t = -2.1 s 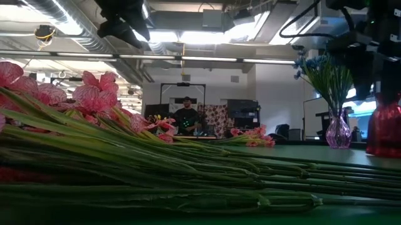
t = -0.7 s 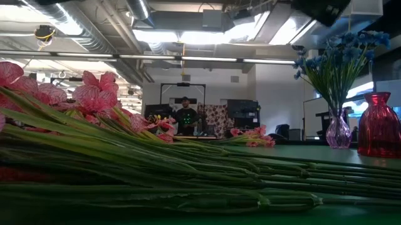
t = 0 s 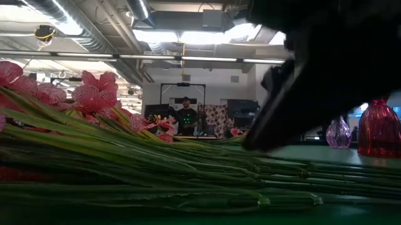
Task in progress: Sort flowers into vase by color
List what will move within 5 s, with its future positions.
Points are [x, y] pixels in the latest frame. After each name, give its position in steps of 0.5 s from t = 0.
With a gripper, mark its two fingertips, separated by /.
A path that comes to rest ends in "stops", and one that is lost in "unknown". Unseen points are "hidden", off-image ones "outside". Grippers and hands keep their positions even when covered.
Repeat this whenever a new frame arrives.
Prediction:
pink flower bunch: [119, 128] hidden hidden hidden hidden hidden hidden hidden [258, 15] [266, 12] [274, 8]
robot's right gripper: [257, 138]/[247, 141] [259, 176]/[250, 173] outside/[229, 1] outside outside outside outside outside outside outside outside

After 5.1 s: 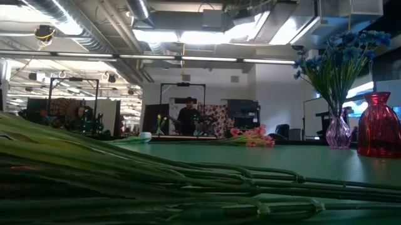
pink flower bunch: [276, 7] [342, 19] [362, 39] [363, 38] [356, 41] [348, 45] [341, 46] stops
robot's right gripper: outside outside outside [353, 10]/[348, 15] [369, 8]/[354, 32] outside outside outside outside outside outside

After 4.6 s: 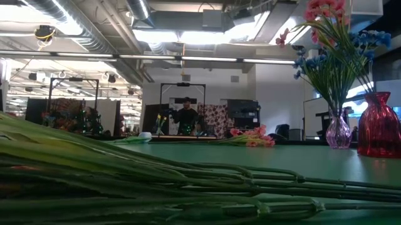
pink flower bunch: [125, 180] [125, 180] [110, 166] [94, 152] [165, 100] hidden hidden hidden [381, 31] [372, 32] [362, 36]
robot's left gripper: outside outside outside outside outside outside outside outside [180, 9]/[178, 2] [176, 6]/outside outside
robot's right gripper: outside outside [126, 0]/[149, 59] [115, 222]/[142, 174] [118, 33]/[121, 36] outside outside outside outside outside outside

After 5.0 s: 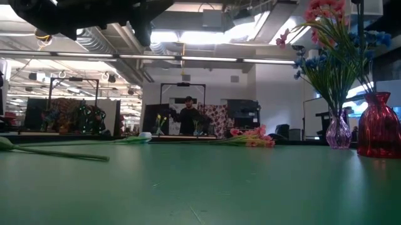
pink flower bunch: [362, 36] [370, 41] [368, 40] [365, 38] [362, 36] [358, 38] stops
pink flower bunch: [242, 138] [242, 138] [242, 138] [242, 138] [242, 138] [242, 138] [242, 138] [241, 138] [239, 138] [236, 119] [246, 54]
robot's left gripper: outside outside outside outside [206, 19]/[208, 10] [193, 60]/[197, 55] [194, 98]/[197, 97] [191, 132]/[193, 132] [186, 146]/[187, 147] [188, 136]/[188, 136] [203, 59]/[203, 59]
robot's right gripper: outside outside outside outside outside/[357, 10] outside/[388, 17] [380, 6]/[375, 23] [359, 3]/[358, 19] outside/[348, 0] outside outside

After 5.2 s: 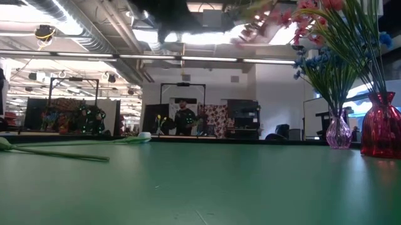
robot's left gripper: [203, 30]/[203, 30] outside outside outside outside outside outside outside outside outside outside

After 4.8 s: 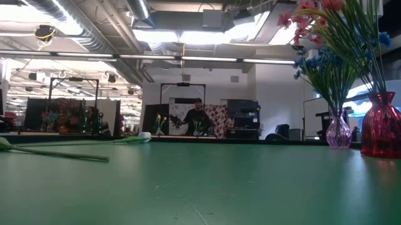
robot's left gripper: outside outside outside outside outside outside outside outside outside outside [146, 38]/[152, 31]
robot's right gripper: outside outside outside outside outside outside/[395, 36] outside outside outside outside outside

